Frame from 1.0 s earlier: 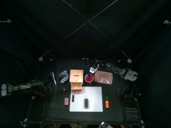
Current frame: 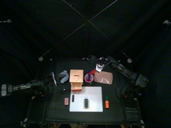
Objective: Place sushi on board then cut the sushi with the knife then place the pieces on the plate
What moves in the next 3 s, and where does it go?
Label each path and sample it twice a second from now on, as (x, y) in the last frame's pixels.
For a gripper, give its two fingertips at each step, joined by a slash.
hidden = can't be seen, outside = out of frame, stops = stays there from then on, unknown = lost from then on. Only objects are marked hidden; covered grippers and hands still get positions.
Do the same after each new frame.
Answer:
red plastic knife: (92, 73) (91, 78) (88, 83) (86, 87) (84, 90) stops
left gripper: (66, 75)/(66, 76) (66, 75)/(66, 76) (68, 78)/(69, 80) (74, 83)/(74, 88) (79, 87)/(79, 93) (80, 87)/(80, 93) (81, 88)/(81, 93)
right gripper: (94, 71)/(95, 71) (94, 77)/(94, 77) (93, 82)/(93, 83) (92, 86)/(92, 87) (92, 89)/(92, 90) stops

